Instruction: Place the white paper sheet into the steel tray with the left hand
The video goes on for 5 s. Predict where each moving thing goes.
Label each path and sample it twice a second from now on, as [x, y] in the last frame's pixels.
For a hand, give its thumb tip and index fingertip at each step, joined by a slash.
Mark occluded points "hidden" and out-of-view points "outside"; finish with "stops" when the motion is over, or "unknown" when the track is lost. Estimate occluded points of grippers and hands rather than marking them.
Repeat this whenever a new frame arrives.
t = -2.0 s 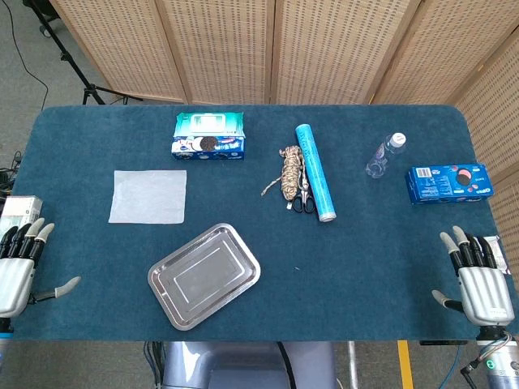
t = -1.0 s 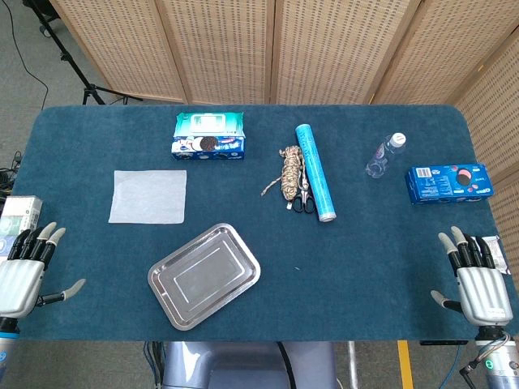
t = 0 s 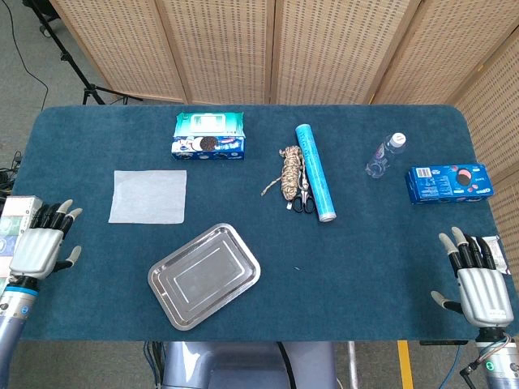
white paper sheet: [148, 197] [148, 197] [148, 197] [148, 197] [148, 197] [149, 197] [149, 197] [152, 195] [165, 189] [199, 199] [217, 245]
left robot hand: [79, 247]/[81, 210] [84, 234]/[87, 210] [96, 229]/[101, 207] [105, 227]/[109, 204] [108, 225]/[113, 203] [112, 224]/[119, 206] [114, 218]/[119, 209] [116, 207]/[118, 206] [128, 203]/[131, 200] [158, 207]/[161, 205] [177, 237]/[180, 233]
right robot hand: [432, 293]/[441, 235] [433, 291]/[443, 233] [434, 290]/[444, 233] [435, 290]/[445, 232] [435, 289]/[446, 232] [434, 289]/[446, 232] [434, 289]/[445, 232] [434, 290]/[445, 233] [434, 290]/[445, 233] [436, 290]/[448, 233] [444, 292]/[461, 233]

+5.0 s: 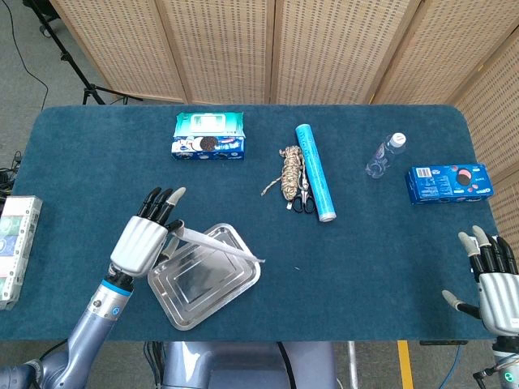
white paper sheet: [217, 245] [195, 258] [207, 275] [202, 268] [200, 263] [208, 255] stops
left robot hand: [177, 237]/[180, 233] [159, 239]/[162, 236] [165, 259]/[170, 254] [157, 261]/[160, 257] [150, 267]/[152, 262] [170, 281]/[171, 272] [183, 292]/[184, 276] [192, 298]/[198, 273] [194, 287]/[206, 249] [195, 291]/[207, 250] [197, 299]/[210, 260]
right robot hand: [444, 292]/[461, 233] [442, 292]/[459, 234] [444, 292]/[461, 233] [446, 293]/[464, 234] [453, 293]/[476, 235] [462, 294]/[492, 237] [467, 296]/[501, 239] stops

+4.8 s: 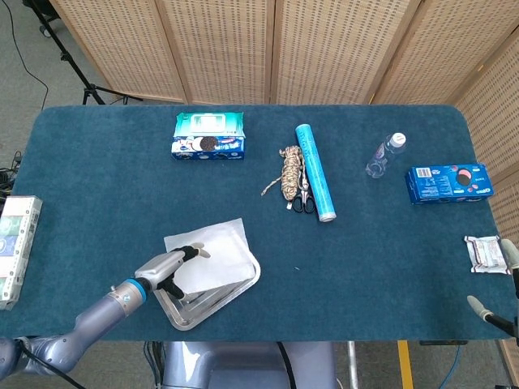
white paper sheet: [209, 257] [209, 258] [210, 259] [211, 261] [213, 265] [213, 267] [210, 269] [206, 271] stops
left robot hand: [196, 296]/[209, 256] [198, 304]/[210, 265] [198, 311]/[211, 272] [201, 318]/[213, 280] [206, 325]/[218, 286] [208, 330]/[220, 290] [204, 334]/[217, 294] [201, 329]/[215, 287] [190, 312]/[203, 263] [141, 283]/[141, 233] [83, 270]/[69, 222]
right robot hand: [469, 297]/[504, 240] [469, 297]/[504, 240] [469, 297]/[503, 240] [469, 297]/[502, 240] [469, 298]/[502, 241] [469, 298]/[503, 241] [469, 298]/[503, 241] [468, 298]/[503, 241] [468, 298]/[502, 241] [460, 298]/[487, 240] [444, 298]/[461, 239]

